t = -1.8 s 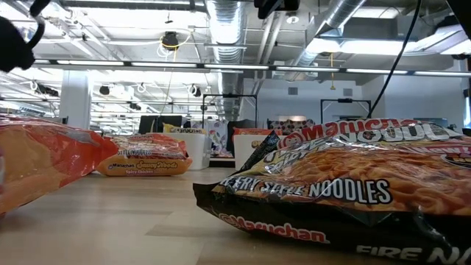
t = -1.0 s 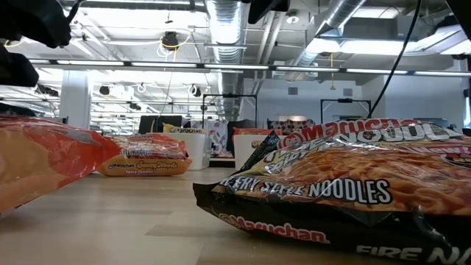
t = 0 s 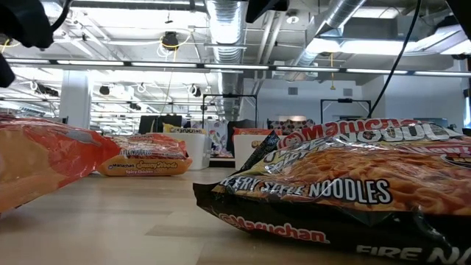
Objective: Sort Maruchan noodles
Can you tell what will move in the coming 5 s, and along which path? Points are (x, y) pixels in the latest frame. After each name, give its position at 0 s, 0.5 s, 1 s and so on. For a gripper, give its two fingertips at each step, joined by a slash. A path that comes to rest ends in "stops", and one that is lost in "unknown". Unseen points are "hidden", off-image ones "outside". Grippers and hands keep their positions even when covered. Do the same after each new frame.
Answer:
black Maruchan noodle packet: hidden hidden hidden hidden hidden hidden hidden (36, 141) (75, 139) (106, 130) (125, 122)
orange-red Saucy Noods packet: (39, 159) (39, 159) (39, 159) (39, 159) (39, 159) (40, 159) (45, 160) stops
robot's left gripper: outside outside outside outside outside outside outside (22, 129)/(22, 129) (68, 128)/(68, 128) (126, 108)/(126, 108) (135, 104)/(135, 104)
robot's right gripper: outside/(253, 23) outside/(254, 13) outside/(257, 3) outside/(256, 3) outside/(256, 2) outside/(254, 3) outside/(246, 15) (232, 10)/(245, 29) (232, 17)/(244, 34) (232, 14)/(244, 33) (238, 29)/(248, 43)

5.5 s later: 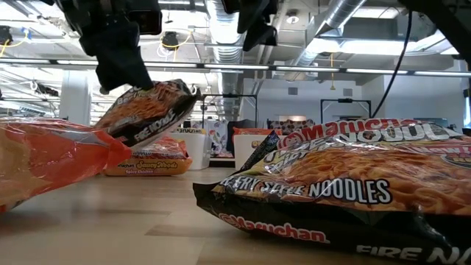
black Maruchan noodle packet: (144, 115) (157, 115) (164, 118) (164, 119) (164, 119) (165, 119) (166, 119) (166, 120) (165, 120) (164, 121) (166, 117)
robot's left gripper: (152, 89)/(152, 89) (164, 90)/(164, 90) (168, 93)/(168, 93) (168, 93)/(168, 93) (168, 93)/(168, 93) (168, 93)/(168, 93) (169, 94)/(169, 94) (169, 94)/(169, 94) (168, 95)/(168, 95) (167, 96)/(167, 96) (172, 95)/(172, 95)
robot's right gripper: (241, 33)/(247, 51) (232, 36)/(236, 54) (238, 46)/(241, 67) (259, 25)/(259, 49) (272, 5)/(269, 29) (307, 32)/(307, 51) (312, 61)/(314, 84) (264, 71)/(267, 97) (234, 74)/(241, 104) (202, 85)/(210, 114) (198, 86)/(207, 115)

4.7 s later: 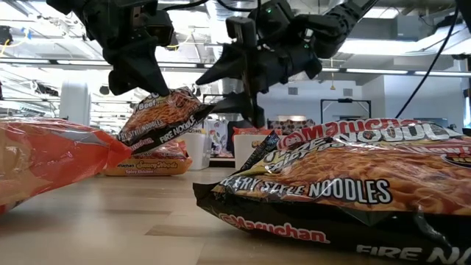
black Maruchan noodle packet: (164, 121) (167, 114) (170, 109) (174, 107) (213, 86) (282, 84) (310, 91) (308, 109) hidden hidden hidden
robot's left gripper: (167, 95)/(167, 95) (177, 90)/(177, 90) (188, 85)/(188, 85) (194, 90)/(194, 90) (197, 35)/(197, 35) (192, 20)/(192, 20) (191, 26)/(191, 26) (190, 29)/(190, 29) (188, 35)/(188, 35) stops
robot's right gripper: (197, 80)/(205, 110) (197, 87)/(207, 116) (194, 92)/(204, 113) (201, 101)/(202, 102) (238, 73)/(238, 74) (290, 68)/(291, 69) (318, 79)/(318, 79) (311, 101)/(311, 102) (312, 126)/(313, 127) (315, 124)/(322, 128) (326, 113)/(336, 119)

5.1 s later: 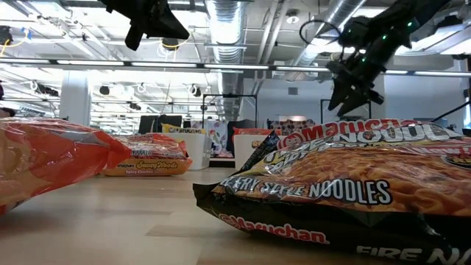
robot's left gripper: (189, 36)/(189, 36) (189, 36)/(189, 36) (189, 35)/(189, 35) (189, 35)/(189, 35) (187, 40)/(187, 40) (187, 42)/(187, 42) (186, 45)/(186, 45) (185, 46)/(185, 46) stops
robot's right gripper: (327, 109)/(336, 115) (316, 103)/(326, 113) (311, 106)/(320, 113) (324, 135)/(335, 139) (320, 139)/(331, 142) (328, 134)/(339, 137) (331, 153)/(343, 154) (325, 157)/(336, 156) (324, 156)/(335, 154) (319, 133)/(329, 133) (304, 103)/(313, 110)

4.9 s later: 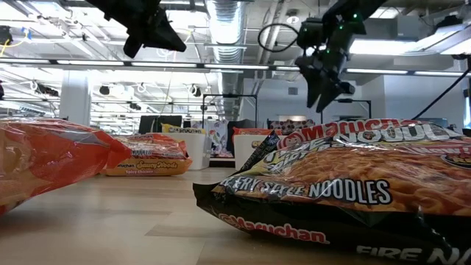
robot's left gripper: (186, 49)/(186, 49) (190, 40)/(191, 36) (173, 6)/(174, 1) (159, 6)/(159, 1) (153, 9)/(153, 3) (148, 18)/(148, 12) (146, 22)/(146, 16) (146, 23)/(146, 18) (145, 27)/(145, 21) (143, 29)/(143, 24) (142, 32)/(142, 26)
robot's right gripper: (306, 107)/(316, 112) (295, 93)/(303, 102) (271, 69)/(277, 82) outside/(239, 28) outside outside/(115, 19) (79, 13)/(109, 73) (89, 37)/(121, 88) (77, 62)/(117, 113) (59, 88)/(104, 137) (37, 127)/(92, 169)

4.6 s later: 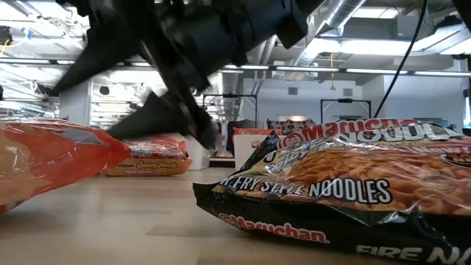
orange-red Saucy Noods packet: (49, 159) (60, 161) (71, 164) (82, 166) (174, 111) (223, 88) (250, 84) (261, 96) (266, 107) (266, 119) (266, 130)
robot's left gripper: (143, 29)/(143, 24) (142, 32)/(142, 27) (142, 33)/(142, 28) (142, 34)/(142, 29) (136, 42)/(137, 37) (129, 51)/(130, 44) (131, 57)/(134, 47) (132, 59)/(136, 50) stops
robot's right gripper: (49, 91)/(97, 140) (27, 120)/(82, 165) (55, 158)/(58, 160) (128, 122)/(129, 123) (198, 76)/(198, 76) (239, 53)/(239, 53) (259, 74)/(259, 74) (270, 86)/(270, 86) (271, 97)/(271, 97) (268, 116)/(268, 116) (271, 124)/(270, 123)

